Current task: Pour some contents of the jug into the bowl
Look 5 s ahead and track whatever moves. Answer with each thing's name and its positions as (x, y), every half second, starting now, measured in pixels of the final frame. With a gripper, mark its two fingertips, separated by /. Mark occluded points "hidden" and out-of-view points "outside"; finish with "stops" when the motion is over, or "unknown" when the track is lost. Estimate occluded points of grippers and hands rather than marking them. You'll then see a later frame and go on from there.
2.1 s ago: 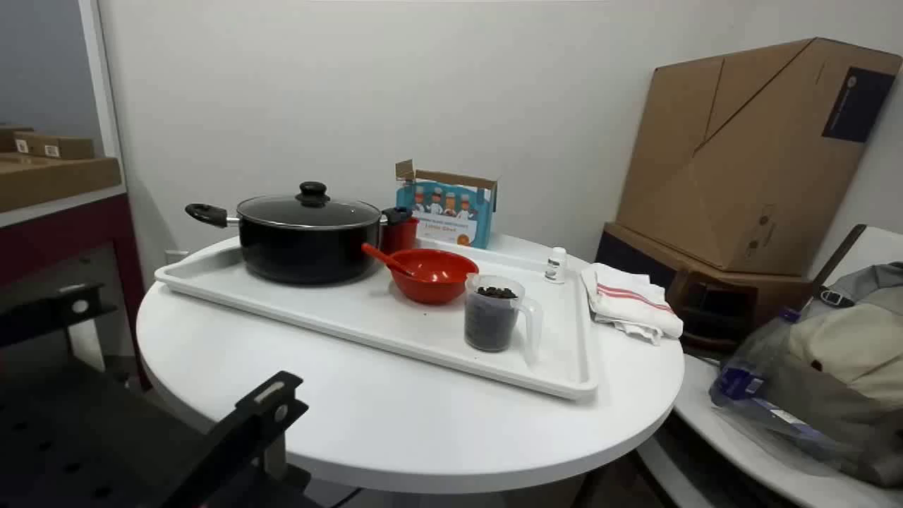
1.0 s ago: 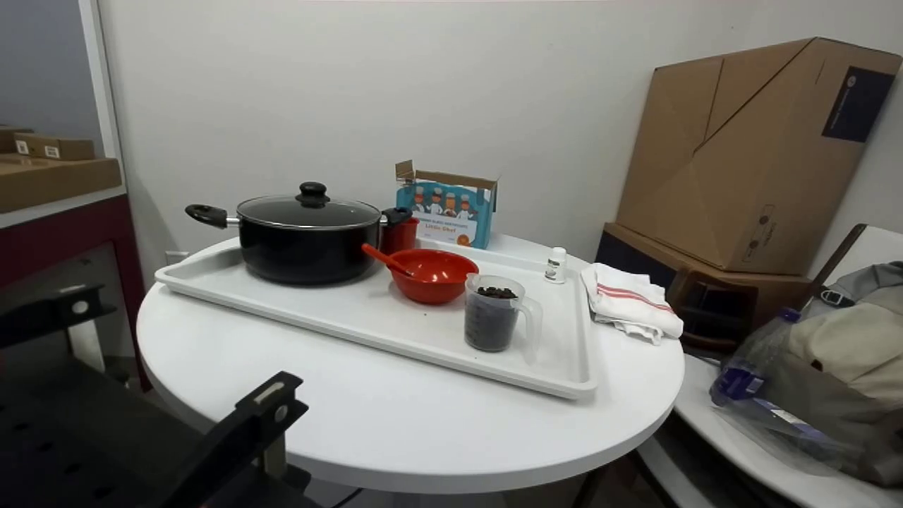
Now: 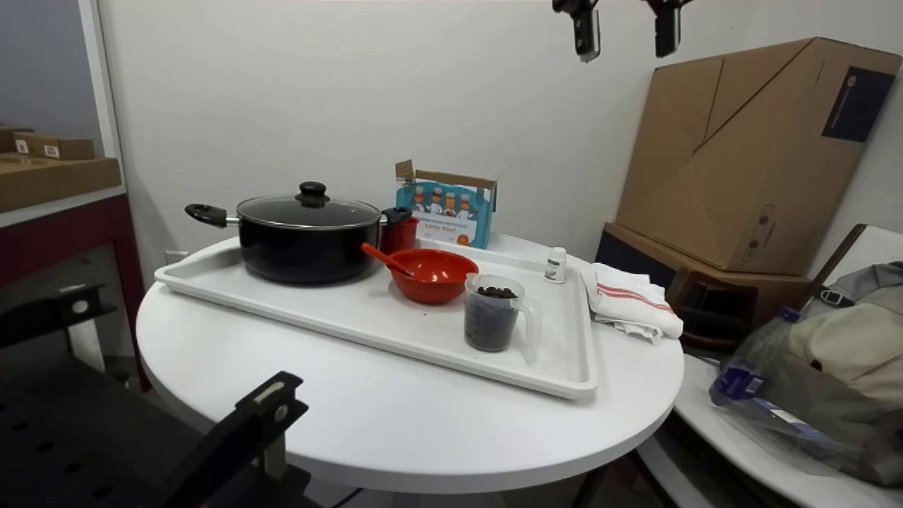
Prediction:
gripper: (665, 57)/(594, 61) (629, 147)/(567, 148) (617, 203)/(562, 207) (604, 224)/(553, 231) (606, 231)/(558, 242) (578, 242)/(535, 258) (583, 246)/(538, 262) (570, 262)/(522, 276) (570, 276)/(521, 289) (566, 290)/(518, 303) (562, 295)/(517, 308)

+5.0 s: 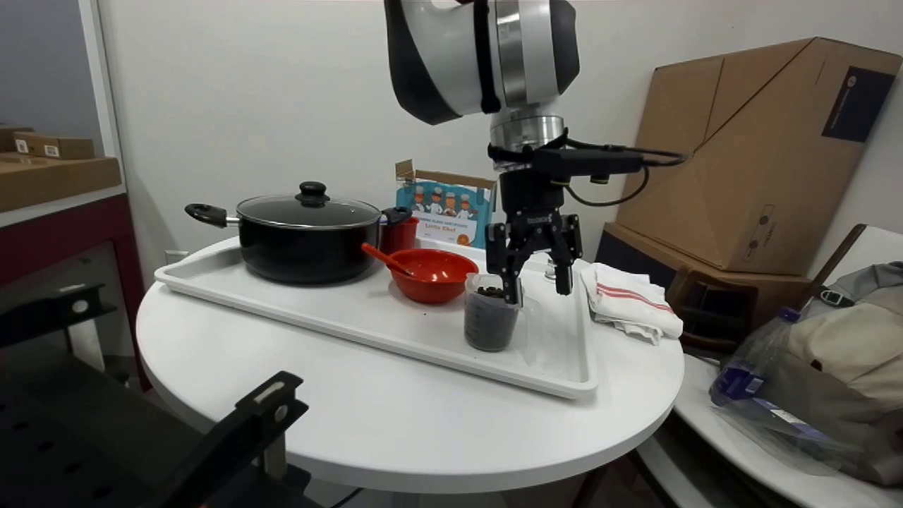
clear plastic jug of dark beans: (497, 313) (501, 313) (501, 306) (517, 284) (536, 253) (538, 229) (512, 211) (502, 208) (500, 213) (498, 212) (498, 203)
gripper: (562, 295)/(517, 308) (546, 303)/(526, 309) (540, 303)/(527, 307) (554, 289)/(541, 293) (577, 240)/(566, 246) (573, 208)/(563, 215) (541, 179)/(534, 186) (521, 171)/(519, 178) (509, 190)/(510, 197) (512, 169)/(515, 176) (507, 163)/(512, 169)

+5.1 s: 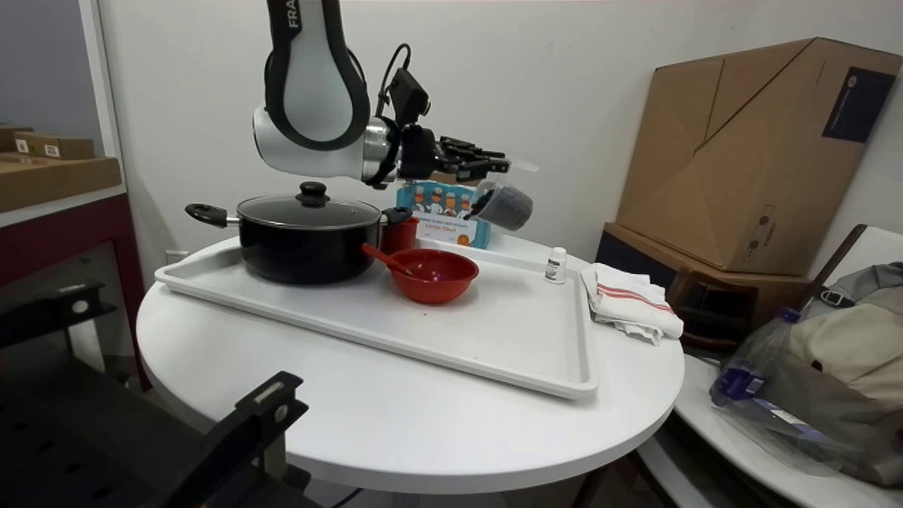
clear plastic jug of dark beans: (498, 200) (488, 192) (494, 202) (516, 220) (526, 233) (536, 243) (547, 261) (551, 284) (555, 307) stops
gripper: (503, 160)/(509, 166) (489, 151)/(495, 156) (495, 160)/(500, 166) (530, 182)/(531, 190) (547, 195)/(543, 204) (568, 213)/(558, 220) (577, 246)/(562, 249) (572, 279)/(556, 282) (591, 293)/(563, 298) (600, 269)/(547, 281) (554, 223)/(492, 226)

